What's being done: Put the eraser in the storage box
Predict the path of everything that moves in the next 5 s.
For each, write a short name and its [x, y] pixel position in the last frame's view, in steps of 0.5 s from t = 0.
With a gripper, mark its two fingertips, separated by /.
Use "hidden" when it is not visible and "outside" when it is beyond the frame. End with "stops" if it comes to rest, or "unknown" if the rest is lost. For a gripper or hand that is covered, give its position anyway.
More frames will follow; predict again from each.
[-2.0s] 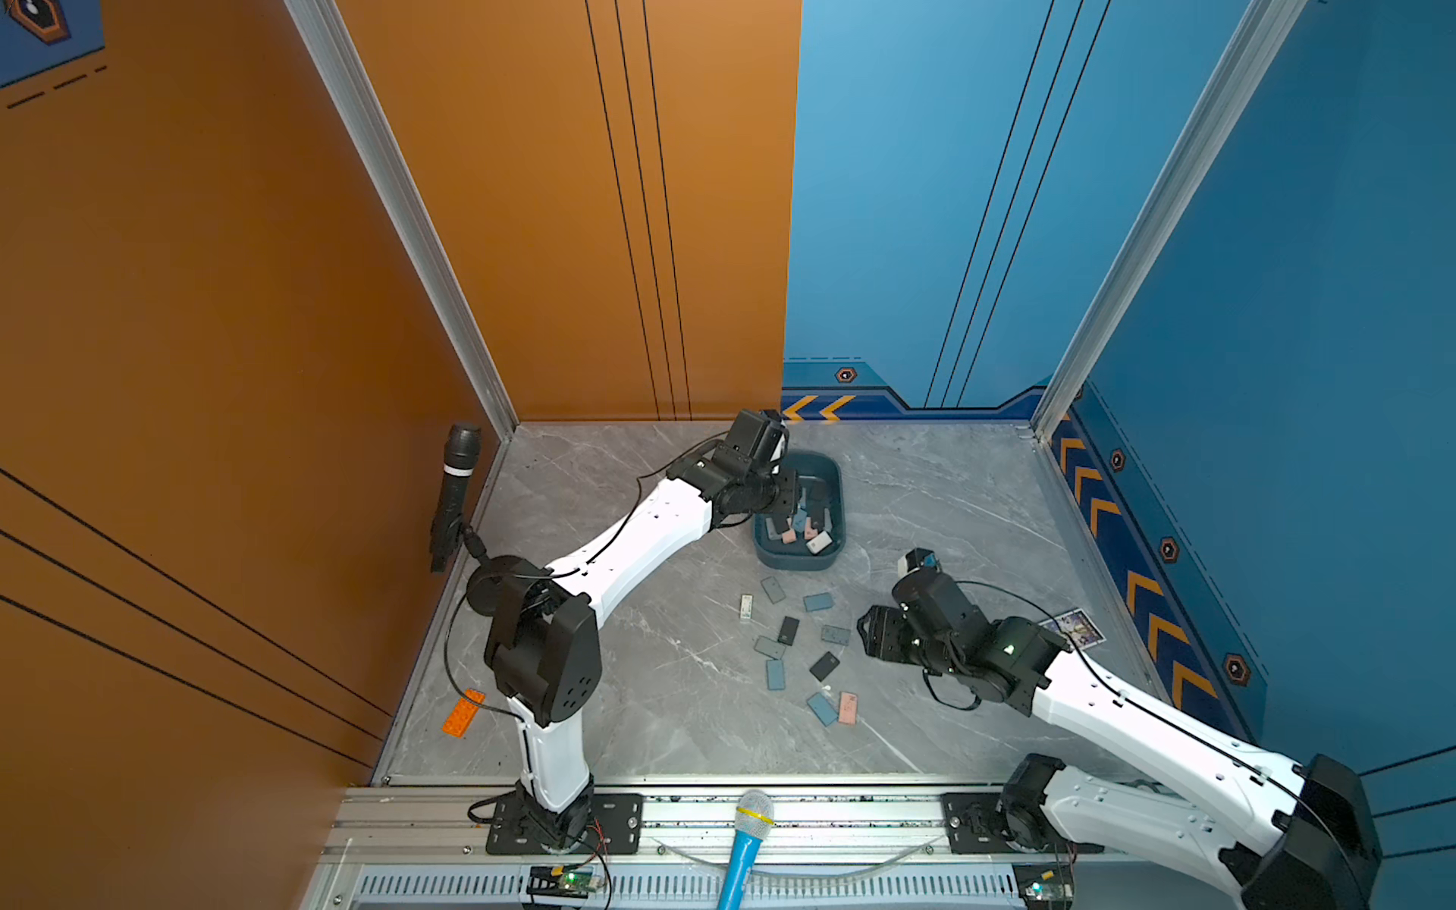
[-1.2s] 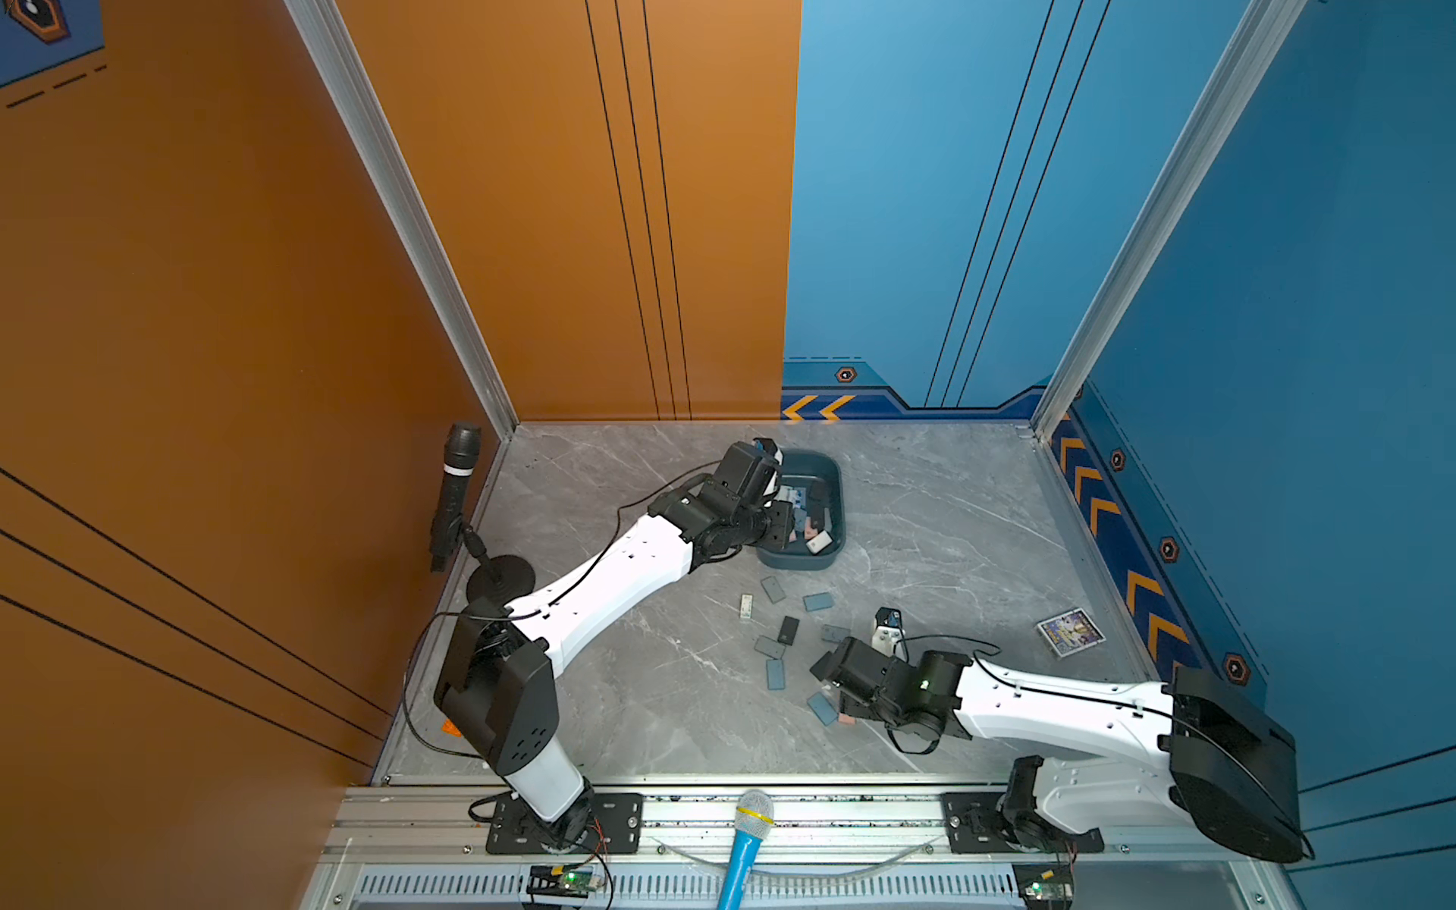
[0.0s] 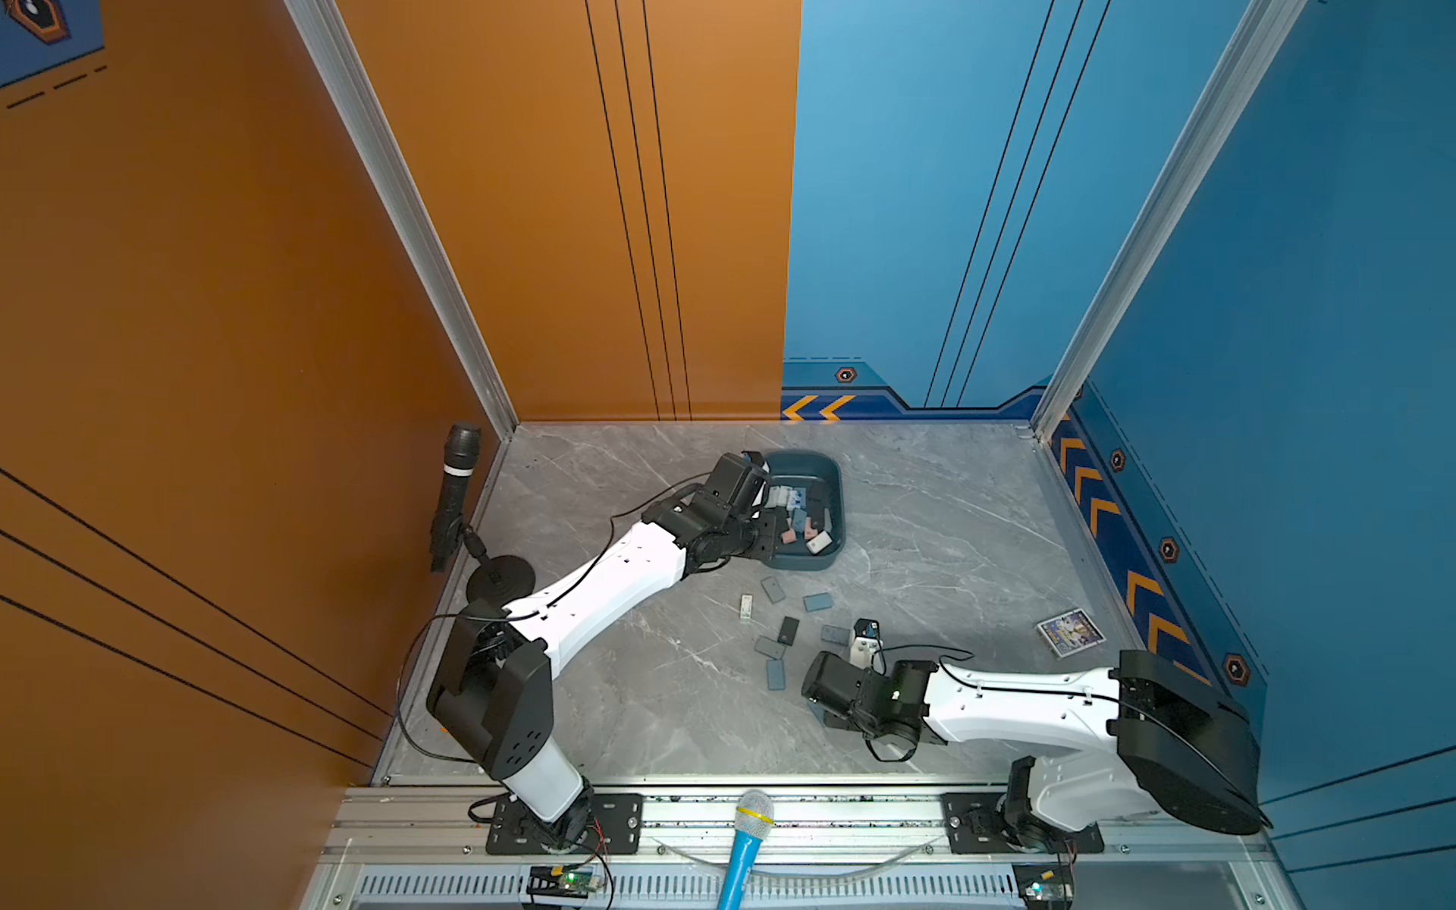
robot's left gripper: [754, 533]/[779, 536] [754, 535]/[779, 538] [754, 536]/[779, 538] [750, 536]/[774, 539] [745, 541]/[769, 543] [736, 551]/[760, 553] [720, 561]/[745, 563] [710, 577]/[735, 578] [700, 577]/[725, 577] [696, 580]/[721, 579] [695, 599]/[721, 598]
robot's right gripper: [830, 700]/[861, 705] [842, 708]/[864, 713] [844, 715]/[859, 718] [846, 715]/[858, 717] [867, 716]/[878, 718] [887, 693]/[897, 696] [880, 634]/[889, 636] [835, 551]/[844, 552] [795, 523]/[802, 524] [791, 510]/[812, 512] [833, 530]/[861, 531]

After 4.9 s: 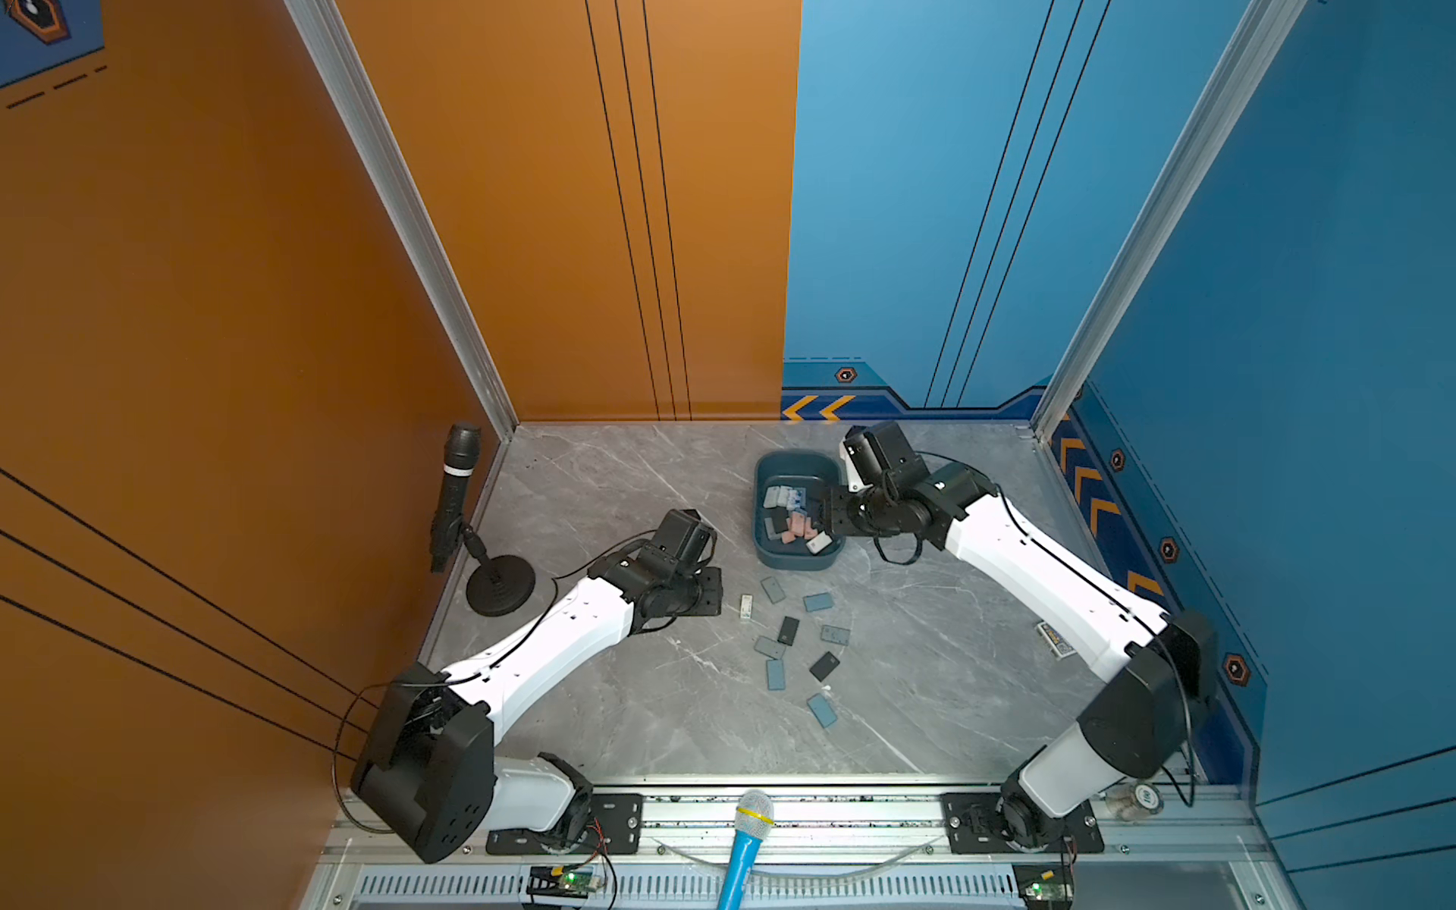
robot's left gripper: [695, 594]/[721, 594] [697, 610]/[724, 610] [713, 611]/[744, 613] [728, 617]/[756, 621] [732, 613]/[747, 616] [742, 612]/[749, 614] [739, 617]/[745, 619] [735, 614]/[743, 615] [732, 599]/[739, 600] [768, 538]/[775, 539] [798, 507]/[805, 508]
robot's right gripper: [820, 516]/[847, 517] [875, 569]/[905, 573] [896, 586]/[927, 593] [909, 589]/[939, 598] [912, 590]/[942, 599] [915, 597]/[944, 608] [912, 599]/[941, 610] [906, 602]/[934, 612] [903, 602]/[931, 612] [902, 596]/[931, 606] [912, 590]/[940, 601]

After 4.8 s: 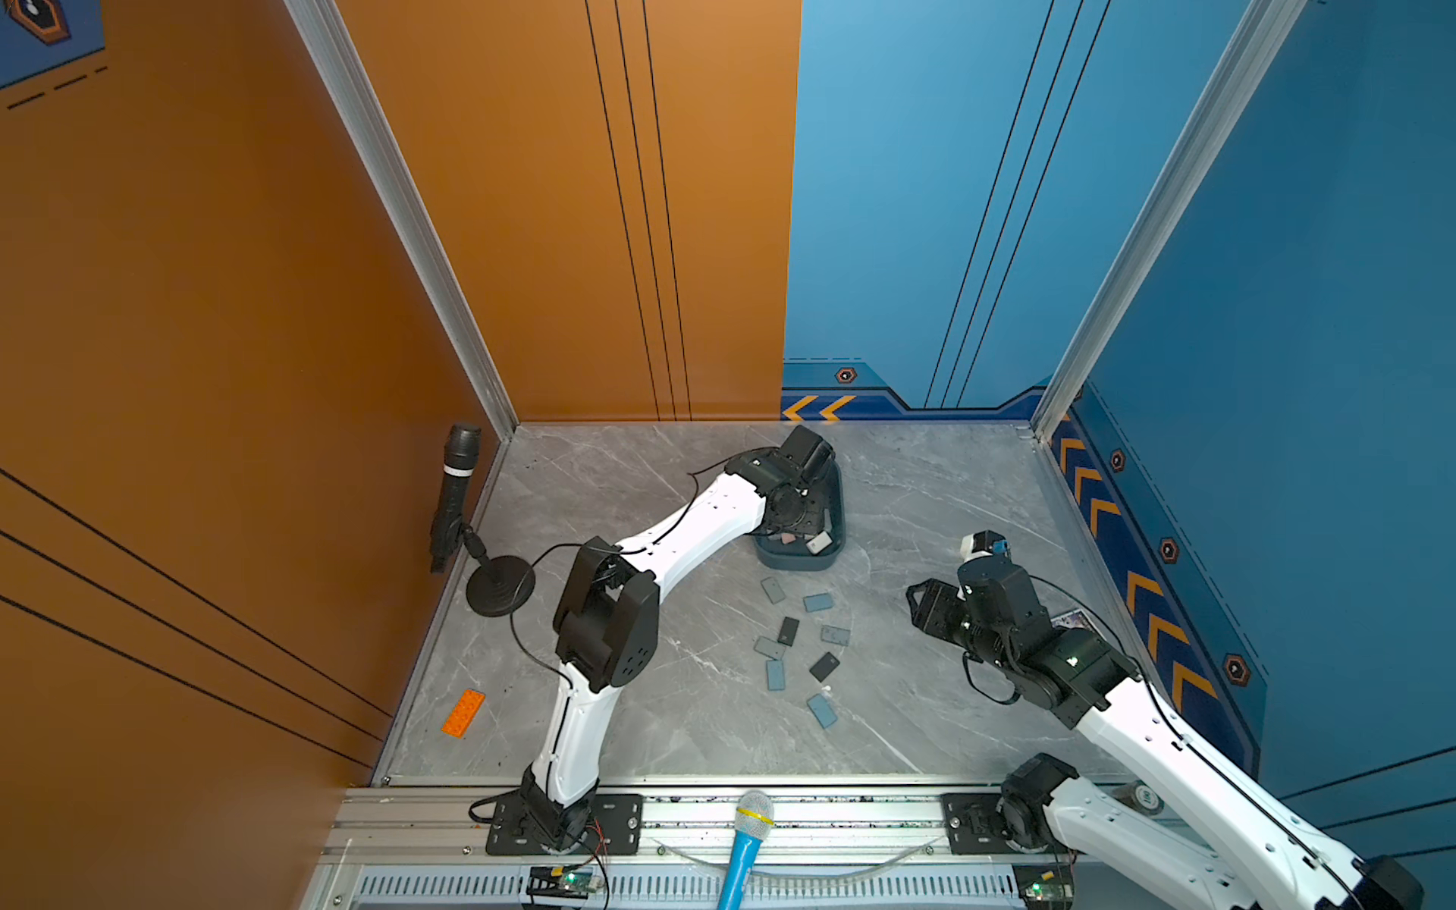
robot's left gripper: [794, 517]/[800, 518] [800, 503]/[809, 503] [794, 499]/[820, 499] [788, 487]/[816, 489] [755, 513]/[783, 516] [730, 552]/[760, 555] [703, 566]/[735, 569] [689, 579]/[721, 581] [684, 579]/[716, 580] [675, 584]/[707, 584] [684, 596]/[715, 597]
robot's right gripper: [909, 591]/[938, 602] [914, 589]/[942, 601] [909, 597]/[937, 608] [882, 622]/[912, 629] [841, 657]/[875, 658] [814, 702]/[856, 696] [814, 717]/[856, 706] [818, 717]/[855, 707] [816, 712]/[827, 709] [818, 696]/[829, 693] [813, 573]/[823, 572]

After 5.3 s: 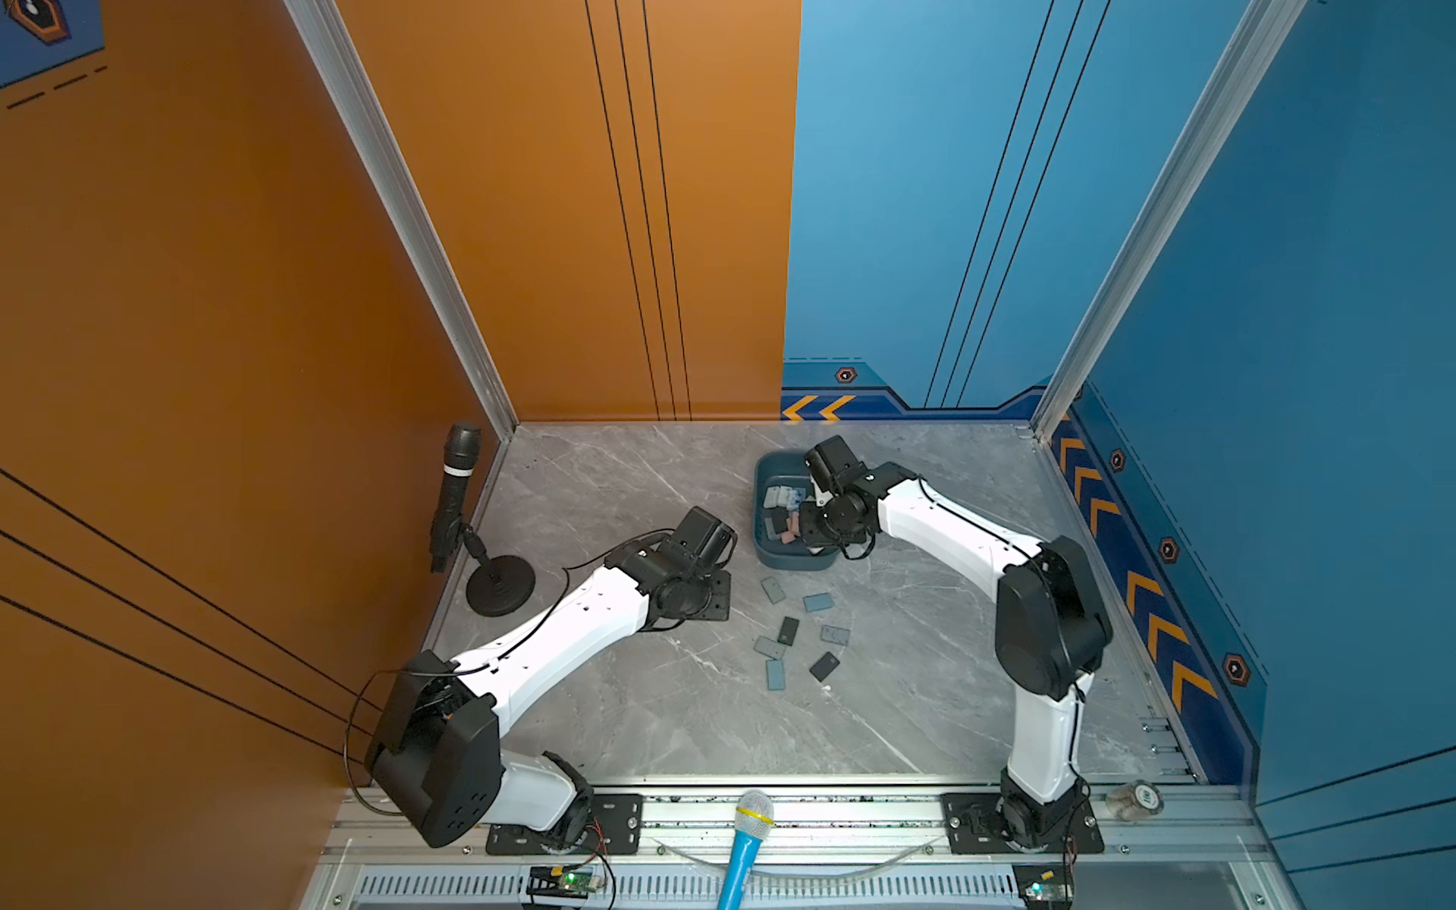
robot's left gripper: [696, 601]/[726, 602] [713, 616]/[744, 618] [736, 640]/[769, 646] [756, 666]/[791, 674] [757, 675]/[791, 683] [763, 680]/[783, 685] [769, 682]/[779, 684] [773, 646]/[783, 648] [774, 547]/[784, 548] [790, 526]/[801, 527] [784, 529]/[810, 529]
robot's right gripper: [807, 536]/[816, 536] [793, 532]/[816, 533] [820, 510]/[849, 511] [858, 541]/[890, 543] [870, 550]/[902, 554] [877, 551]/[909, 557] [882, 555]/[914, 561] [886, 561]/[917, 568] [880, 565]/[911, 573] [886, 570]/[916, 578] [895, 580]/[926, 588]

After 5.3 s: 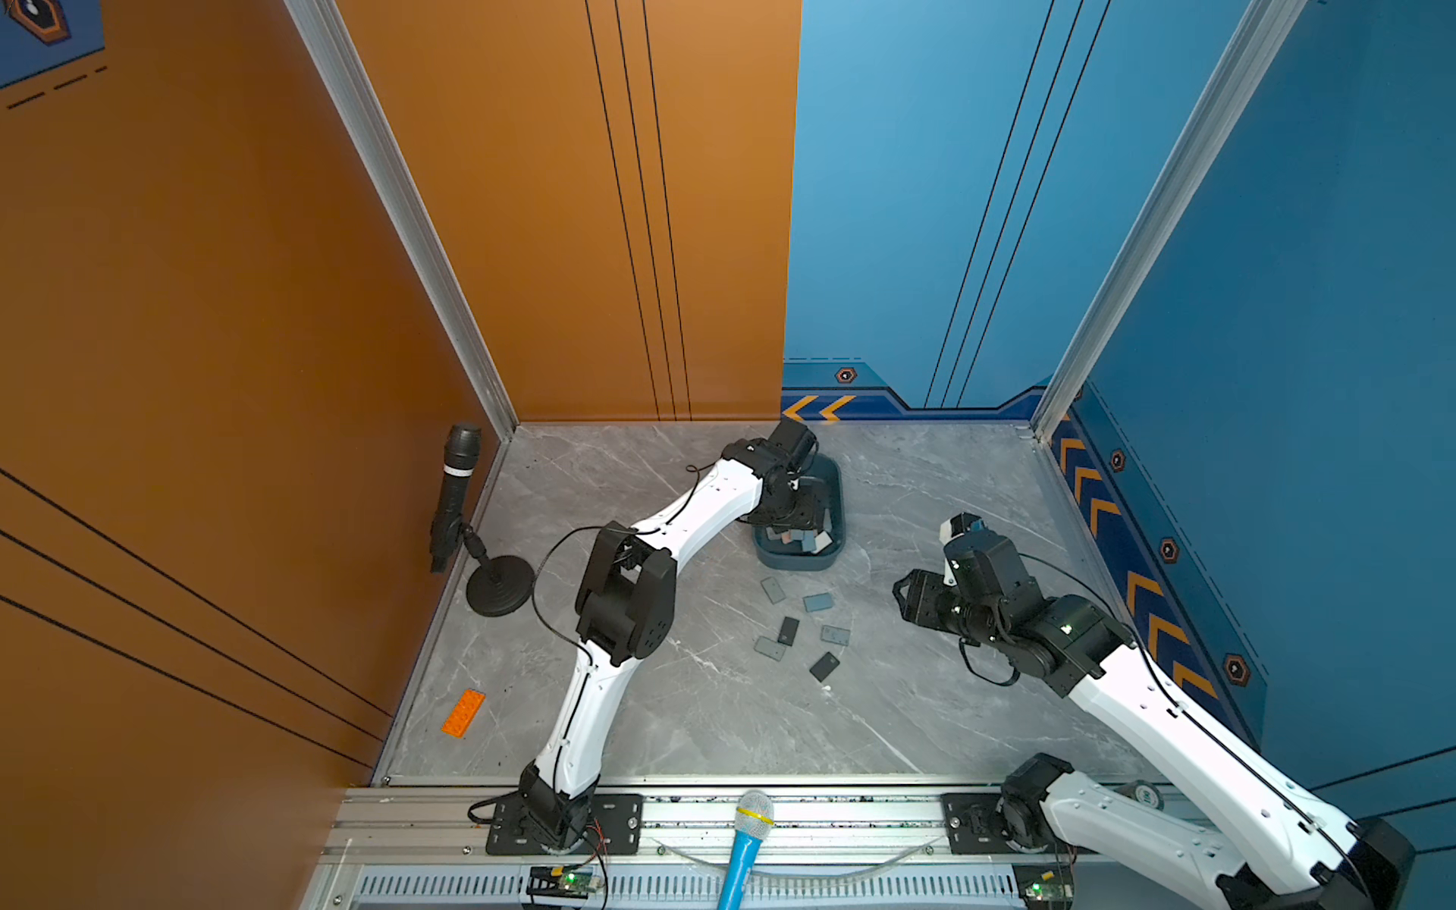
robot's left gripper: [782, 522]/[812, 523] [791, 522]/[823, 528] [743, 545]/[776, 553] [711, 570]/[744, 576] [703, 578]/[737, 584] stops
robot's right gripper: [895, 589]/[927, 597] [847, 625]/[883, 628] [820, 629]/[861, 631] [808, 647]/[850, 649] [799, 648]/[845, 654] [808, 654]/[853, 663] [820, 663]/[863, 673] [830, 670]/[854, 674] [831, 670]/[842, 672] [832, 672]/[843, 673] [833, 655]/[846, 656]

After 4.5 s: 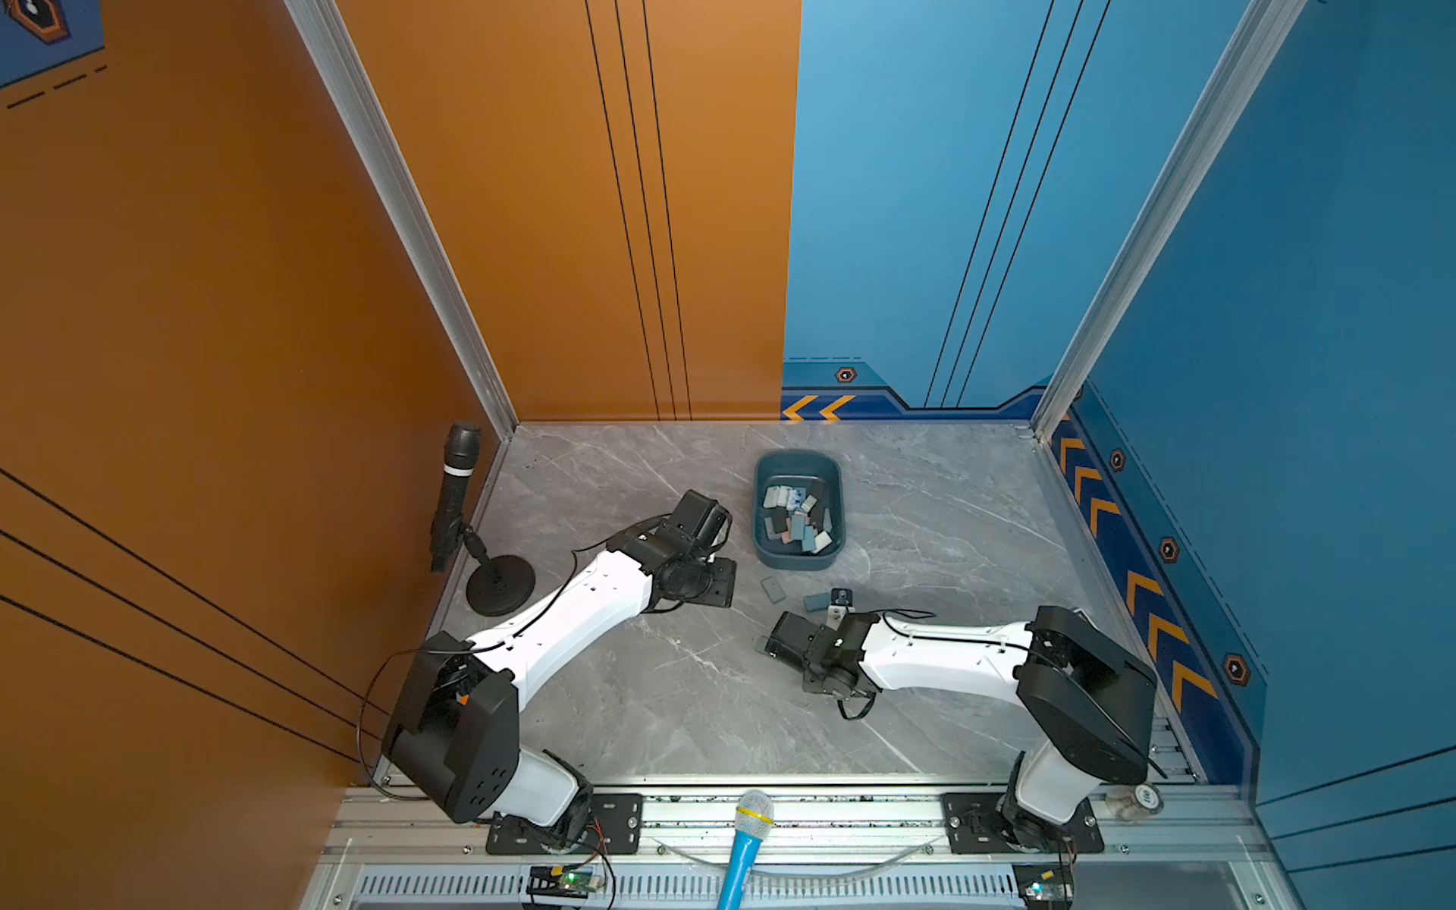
robot's left gripper: [699, 585]/[731, 589] [698, 585]/[731, 589] [696, 586]/[728, 588] [692, 591]/[725, 591] [684, 594]/[717, 592] [685, 599]/[720, 596] [714, 628]/[751, 629] [719, 644]/[757, 646] [743, 637]/[784, 642] [755, 644]/[795, 652] [752, 645]/[790, 655]
robot's right gripper: [832, 672]/[843, 673] [833, 655]/[846, 656] [831, 582]/[844, 583] [813, 511]/[824, 512] [795, 503]/[815, 506] [787, 486]/[815, 489] [772, 474]/[800, 475] [772, 507]/[800, 507] [806, 504]/[834, 508] [826, 506]/[853, 513] [832, 504]/[858, 512]

